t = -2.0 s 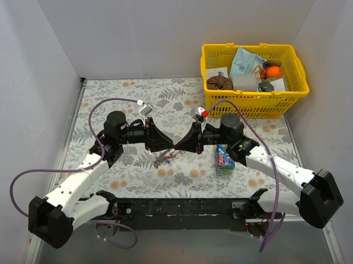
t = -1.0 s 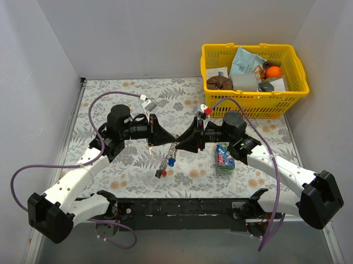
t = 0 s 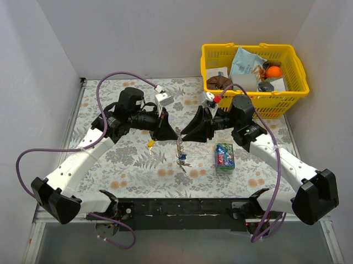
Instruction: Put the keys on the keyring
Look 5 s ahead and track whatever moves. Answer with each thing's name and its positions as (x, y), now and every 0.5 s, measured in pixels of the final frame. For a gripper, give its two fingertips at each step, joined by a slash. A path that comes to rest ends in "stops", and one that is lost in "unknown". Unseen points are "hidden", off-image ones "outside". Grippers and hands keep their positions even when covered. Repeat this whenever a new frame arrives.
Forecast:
large metal keyring with keys: (179, 145) (178, 151) (174, 149) (177, 150) (177, 146) (181, 139) (183, 138) (184, 138) (184, 138) (184, 142) (182, 144)
robot's left gripper: (178, 137)/(178, 138) (179, 138)/(180, 138) (179, 136)/(180, 137) (179, 131)/(181, 135) (177, 121)/(184, 132) (179, 120)/(182, 132) (180, 123)/(182, 131) (184, 126)/(185, 131) (185, 128)/(185, 129) (182, 130)/(182, 131) (181, 133)/(181, 134)
robot's right gripper: (182, 138)/(180, 133) (179, 138)/(178, 136) (178, 137)/(178, 137) (178, 137)/(178, 137) (181, 135)/(181, 135) (185, 129)/(185, 129) (188, 127)/(188, 127) (188, 128)/(188, 128) (188, 129)/(188, 129) (186, 132)/(186, 120) (186, 137)/(184, 128)

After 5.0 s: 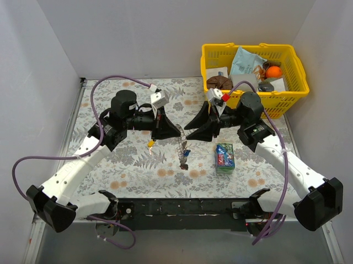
large metal keyring with keys: (181, 144) (180, 144) (180, 143) (181, 144) (187, 135) (187, 134) (186, 134) (187, 132) (186, 134) (182, 131) (162, 134)
robot's left gripper: (181, 133)/(181, 134) (181, 134)/(181, 135) (182, 134)/(182, 135) (181, 124)/(183, 132) (184, 115)/(185, 127) (186, 117)/(186, 124) (187, 117)/(187, 124) (187, 118)/(187, 122) (187, 119)/(187, 120) (182, 115)/(182, 116) (161, 122)/(162, 123)
robot's right gripper: (186, 137)/(184, 128) (183, 133)/(182, 129) (182, 132)/(182, 132) (183, 132)/(183, 132) (189, 121)/(189, 121) (191, 120)/(191, 120) (189, 120)/(189, 120) (189, 121)/(189, 121) (189, 119)/(189, 119) (189, 127)/(188, 113) (186, 133)/(187, 117)

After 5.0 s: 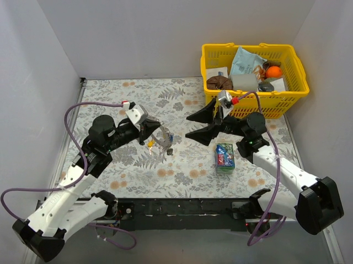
large metal keyring with keys: (161, 134) (151, 131) (123, 124) (107, 120) (109, 119) (118, 112) (121, 112) (123, 112) (134, 117) (162, 132) (160, 143)
yellow-capped key: (151, 146) (151, 146) (151, 146) (151, 146) (151, 147) (151, 147) (151, 148) (153, 149) (160, 146) (179, 137) (181, 133)
robot's left gripper: (160, 122)/(161, 123) (148, 120)/(149, 121) (115, 109)/(116, 109) (106, 106)/(107, 105) (111, 104)/(112, 104) (112, 103)/(113, 103) (115, 104)/(116, 103) (116, 103)/(117, 103) (129, 107)/(130, 107) (157, 123)/(158, 124) (163, 133)/(163, 134)
robot's right gripper: (185, 133)/(186, 118) (172, 135)/(177, 127) (154, 152)/(161, 144) (153, 153)/(158, 144) (148, 148)/(150, 141) (146, 149)/(148, 144) (146, 148)/(147, 147) (147, 148)/(147, 148) (160, 141)/(160, 141) (181, 131)/(181, 131) (182, 128)/(182, 128)

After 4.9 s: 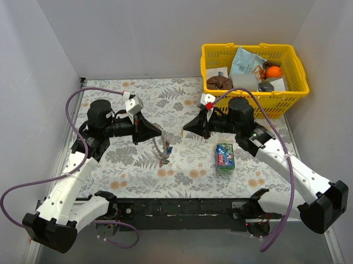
large metal keyring with keys: (159, 142) (165, 146) (170, 144) (173, 145) (174, 145) (170, 144) (169, 144) (172, 143) (173, 145) stops
yellow-capped key: (182, 133) (177, 135) (176, 139) (176, 141) (177, 141) (176, 142) (177, 142) (178, 143) (179, 141) (181, 139) (182, 139)
robot's left gripper: (162, 132)/(162, 133) (168, 136)/(168, 137) (169, 135)/(169, 136) (171, 135)/(171, 136) (171, 136)/(171, 137) (170, 135)/(170, 136) (170, 134)/(170, 135) (172, 133)/(172, 134) (173, 131)/(173, 133) (172, 131)/(173, 132) (170, 120)/(173, 132)
robot's right gripper: (183, 127)/(183, 127) (177, 131)/(177, 131) (176, 134)/(176, 134) (175, 136)/(175, 136) (175, 135)/(175, 135) (175, 136)/(175, 136) (180, 142)/(179, 129) (177, 134)/(176, 121) (173, 133)/(172, 125) (172, 130)/(172, 130) (171, 127)/(171, 127)

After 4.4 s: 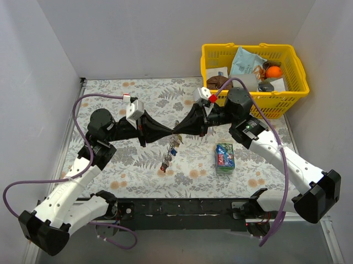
large metal keyring with keys: (173, 141) (174, 142) (175, 143) (176, 143) (177, 143) (177, 143) (177, 143) (176, 141) (178, 142) (181, 145) (173, 145)
yellow-capped key: (180, 139) (182, 139) (183, 139) (184, 139) (185, 139) (184, 141) (183, 142) (183, 139) (185, 139) (188, 140) (188, 136)
robot's left gripper: (173, 131)/(173, 132) (170, 123)/(173, 133) (171, 120)/(175, 130) (173, 126)/(176, 134) (177, 132)/(178, 135) (178, 134)/(178, 135) (177, 135)/(177, 136) (176, 133)/(176, 134) (181, 133)/(181, 134) stops
robot's right gripper: (172, 130)/(172, 130) (171, 127)/(171, 127) (175, 132)/(175, 132) (177, 133)/(177, 133) (177, 133)/(177, 133) (177, 133)/(177, 133) (178, 135)/(178, 120) (192, 126)/(192, 114) (188, 132)/(186, 123) (184, 133)/(183, 126) (184, 129)/(184, 129)

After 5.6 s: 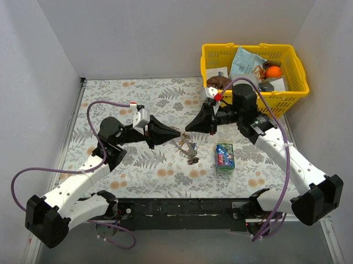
large metal keyring with keys: (182, 143) (179, 144) (179, 146) (177, 146) (172, 142) (172, 140) (175, 140) stops
robot's left gripper: (180, 133)/(181, 134) (180, 134)/(181, 135) (180, 133)/(180, 135) (179, 133)/(179, 134) (179, 131)/(179, 134) (178, 107)/(183, 123) (181, 116)/(185, 126) (182, 124)/(184, 132) (183, 129)/(184, 134) (182, 128)/(183, 133) (182, 128)/(183, 131)
robot's right gripper: (185, 129)/(185, 129) (187, 132)/(186, 119) (180, 135)/(179, 128) (180, 132)/(180, 130) (180, 131)/(180, 131) stops

